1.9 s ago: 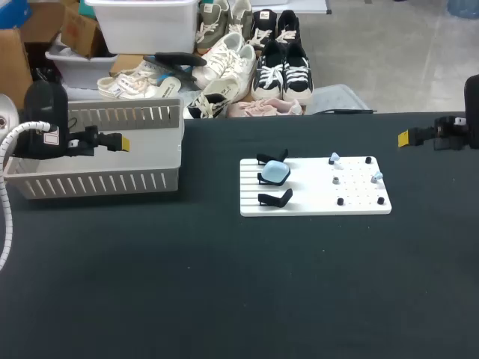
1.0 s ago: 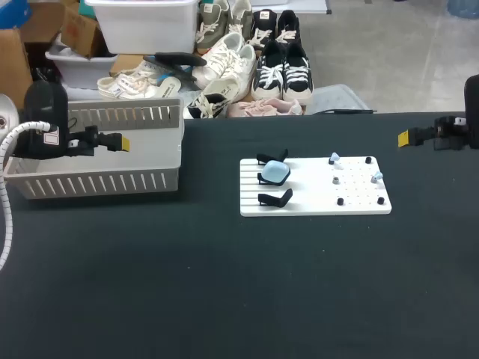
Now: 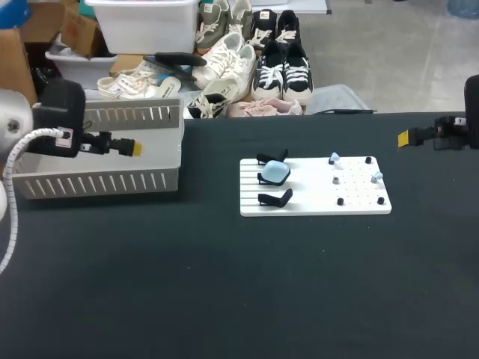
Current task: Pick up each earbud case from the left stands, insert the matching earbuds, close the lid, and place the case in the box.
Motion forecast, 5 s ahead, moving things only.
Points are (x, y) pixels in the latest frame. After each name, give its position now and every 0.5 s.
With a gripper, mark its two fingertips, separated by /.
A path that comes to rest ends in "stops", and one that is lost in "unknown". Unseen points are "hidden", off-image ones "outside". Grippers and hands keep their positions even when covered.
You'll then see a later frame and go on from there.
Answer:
robot's left gripper: (107, 145)/(140, 150) (144, 126)/(167, 150) (183, 123)/(192, 158) (185, 122)/(192, 156) (197, 129)/(204, 165) (224, 132)/(228, 166) (242, 140)/(247, 172) (253, 149)/(257, 179) (258, 151)/(262, 180) (262, 155)/(267, 184) (264, 158)/(269, 186)

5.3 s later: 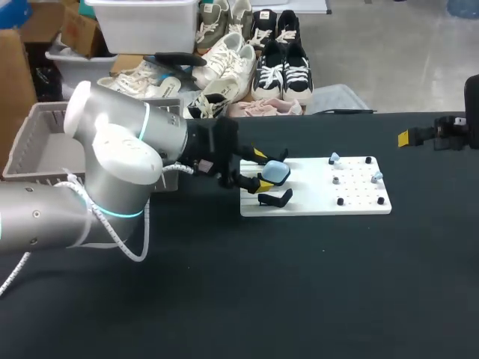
light blue earbud case: (275, 172) (275, 172) (275, 172) (275, 172) (275, 172) (275, 172) (275, 171) (274, 168) (273, 156) (283, 140) (301, 130)
robot's left gripper: (264, 161)/(269, 186) (266, 165)/(270, 185) (268, 166)/(271, 182) (269, 168)/(272, 181) (271, 169)/(273, 181) (270, 170)/(273, 180) (271, 171)/(272, 179) (269, 169)/(270, 177) (266, 154)/(268, 162) (274, 141)/(277, 149) (297, 126)/(299, 135)
robot's right gripper: (401, 141)/(434, 144) (401, 141)/(434, 144) (401, 141)/(434, 144) (401, 141)/(434, 144) (401, 141)/(434, 144) (401, 141)/(434, 144) (401, 141)/(434, 144) (401, 141)/(434, 144) (394, 141)/(427, 142) (351, 146)/(379, 143) (321, 146)/(345, 143)

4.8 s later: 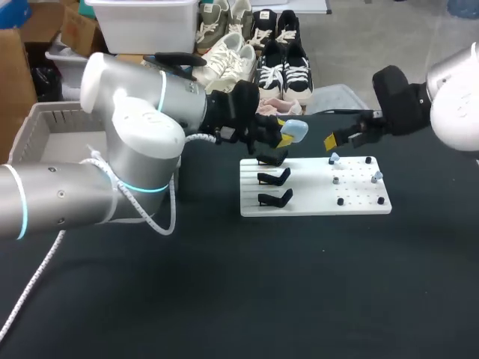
light blue earbud case: (294, 131) (307, 129) (309, 133) (310, 135) (309, 140) (310, 147) (306, 148) (307, 151) stops
robot's left gripper: (288, 130)/(291, 139) (302, 128)/(304, 137) (304, 132)/(305, 141) (305, 138)/(306, 147) (306, 142)/(307, 151) (307, 149)/(308, 158) (303, 151)/(305, 160) (303, 154)/(305, 163) stops
robot's right gripper: (328, 146)/(354, 143) (319, 144)/(341, 142) (318, 138)/(339, 137) (319, 129)/(341, 126) (340, 127)/(364, 124) (351, 138)/(376, 135) (356, 141)/(381, 139) (357, 143)/(383, 140) (360, 144)/(386, 141) (369, 151)/(396, 145) (366, 158)/(396, 142)

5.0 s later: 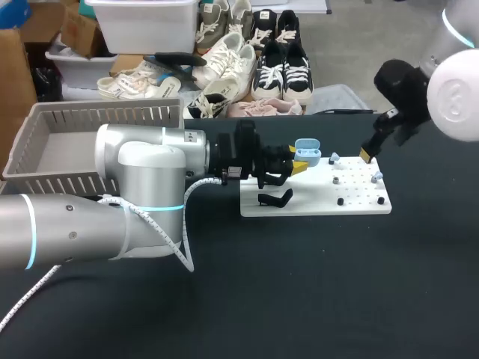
robot's right gripper: (366, 158)/(396, 142) (364, 173)/(394, 155) (369, 181)/(398, 163) (376, 178)/(395, 169) (377, 182)/(392, 174) (376, 183)/(390, 177) (374, 181)/(387, 176) (373, 181)/(386, 177) (374, 180)/(385, 176) stops

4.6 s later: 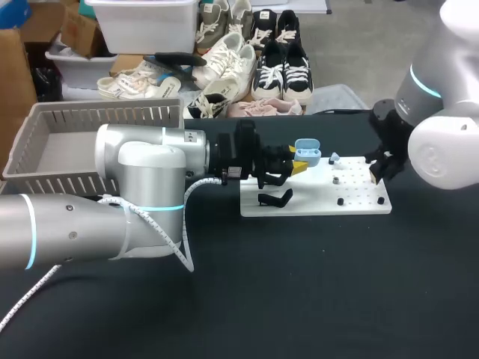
light blue earbud: hidden hidden hidden hidden hidden hidden (372, 167) (339, 150) (316, 141) (307, 143) (308, 144)
robot's right gripper: (377, 180)/(385, 177) (378, 179)/(383, 178) (377, 177)/(383, 175) (382, 174)/(387, 172) (382, 174)/(388, 172) (384, 173)/(390, 173) (370, 171)/(377, 173) (334, 148)/(341, 151) (314, 140)/(320, 143) (305, 144)/(311, 147) (309, 146)/(315, 148)

